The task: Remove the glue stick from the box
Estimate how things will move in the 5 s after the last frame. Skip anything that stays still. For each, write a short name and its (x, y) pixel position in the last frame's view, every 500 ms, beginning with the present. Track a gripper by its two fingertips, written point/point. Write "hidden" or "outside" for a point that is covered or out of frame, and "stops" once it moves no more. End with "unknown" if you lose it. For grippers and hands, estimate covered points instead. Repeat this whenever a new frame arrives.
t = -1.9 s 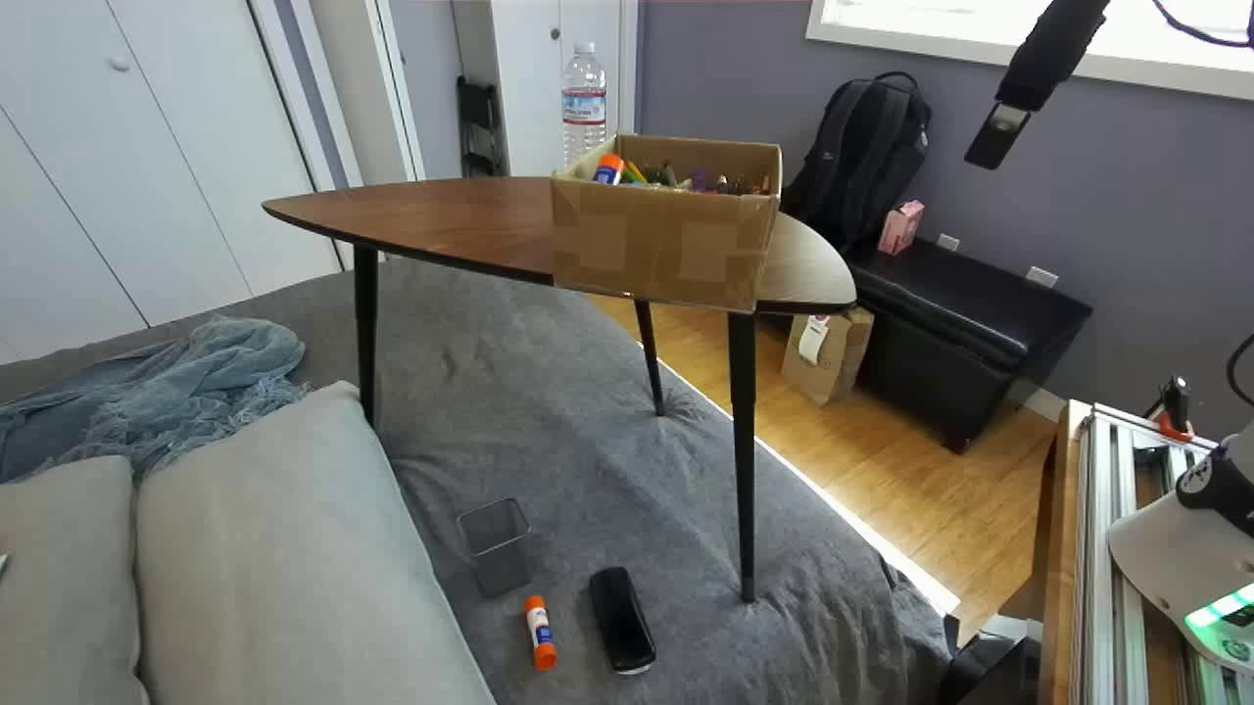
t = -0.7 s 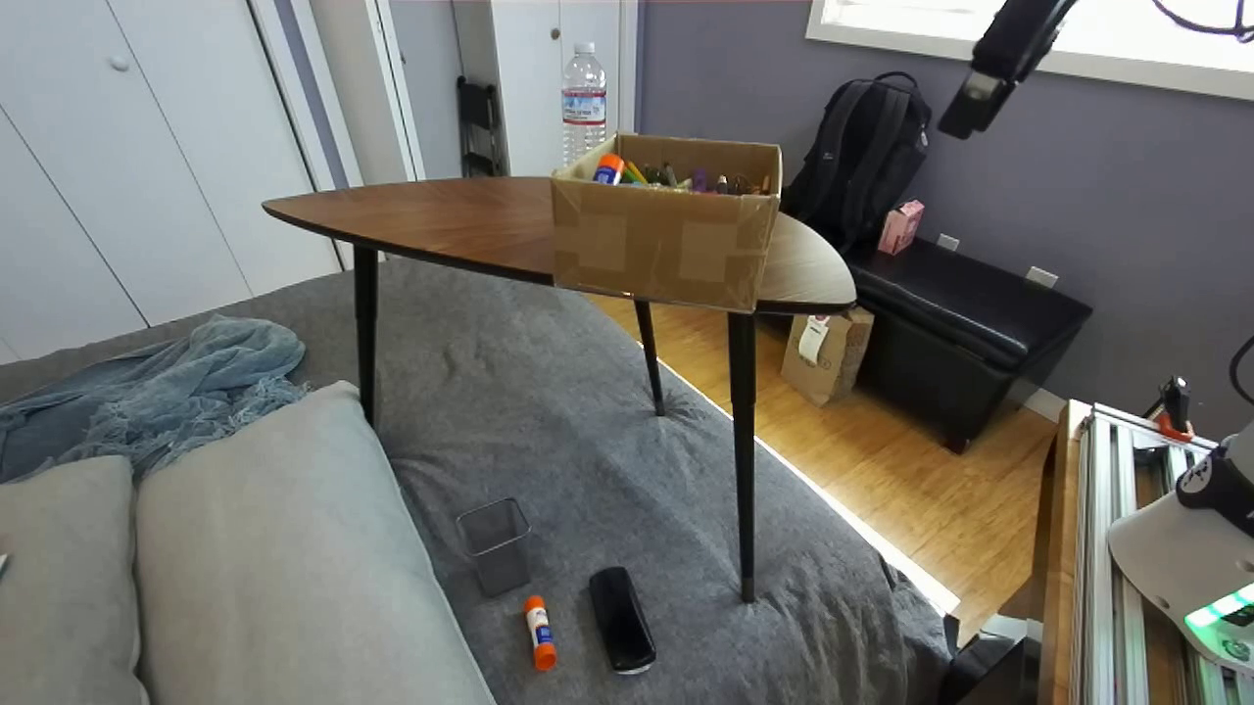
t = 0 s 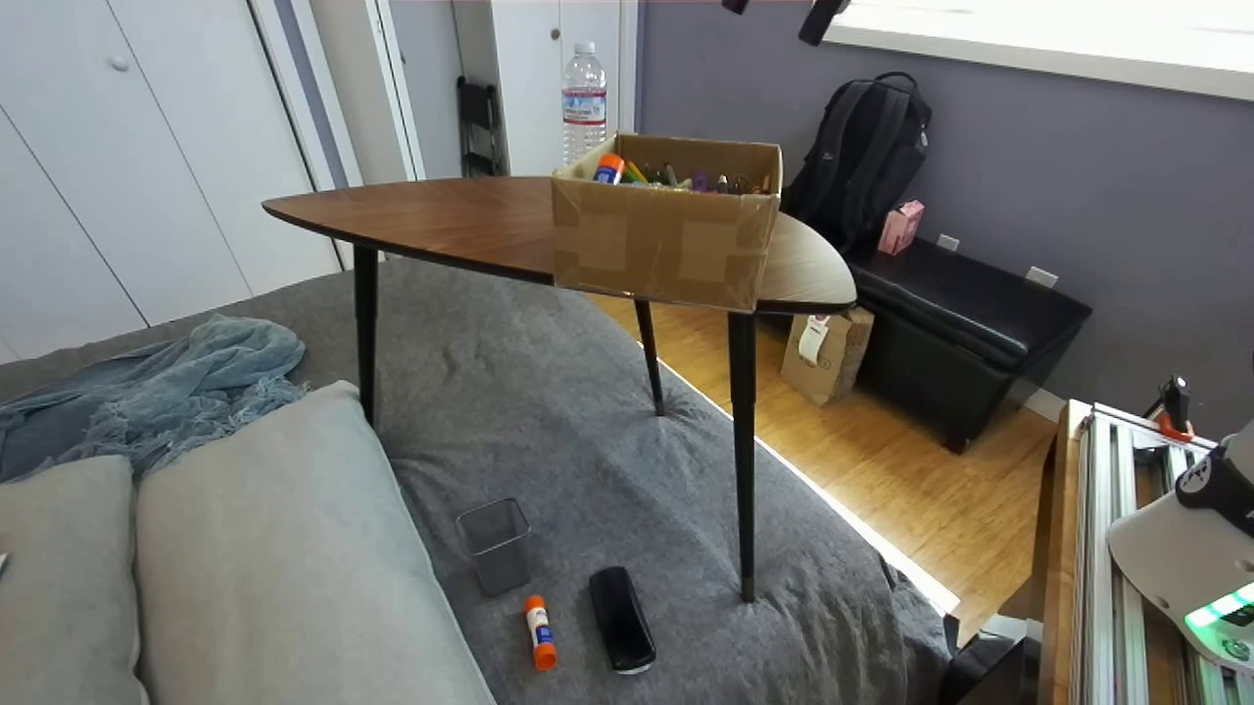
glue stick with orange cap: (602, 188) (602, 188) (602, 188) (602, 188) (602, 188) (602, 188) (602, 187) (600, 185) (596, 184) (591, 155) (593, 86)
gripper: (807, 40)/(736, 11) (750, 71)/(674, 39) (746, 79)/(672, 49) (709, 135)/(647, 101) (669, 158)/(617, 115) (645, 167)/(598, 122) (620, 175)/(585, 141) (618, 186)/(586, 156) (609, 182)/(593, 167) (605, 160)/(590, 144) (613, 78)/(597, 54)

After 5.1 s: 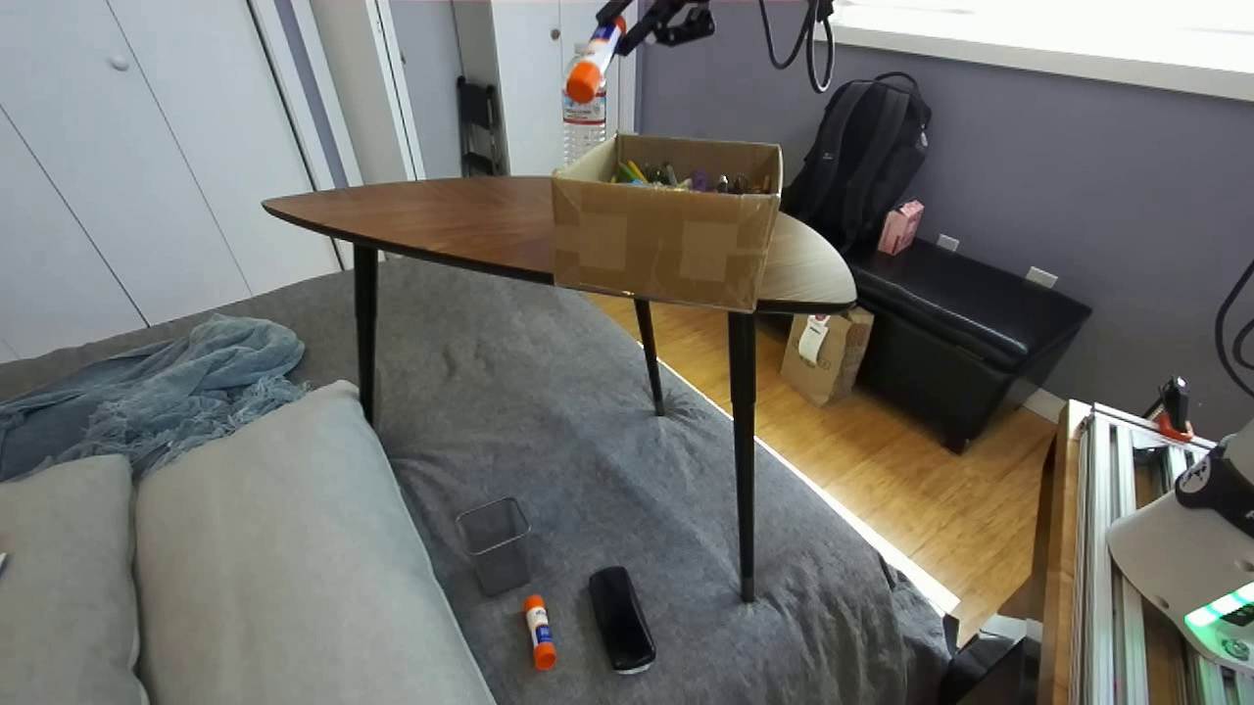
glue stick with orange cap: (596, 59) (616, 17) (621, 59) (618, 117) hidden hidden hidden hidden hidden hidden hidden
gripper: (620, 56)/(605, 29) (645, 20)/outside (648, 70)/(638, 47) (644, 130)/(635, 113) (642, 164)/(634, 149) (638, 181)/(629, 166) (641, 187)/(626, 162) (645, 174)/(615, 127) (654, 162)/(619, 112) (680, 120)/(635, 67) (717, 60)/(658, 10)

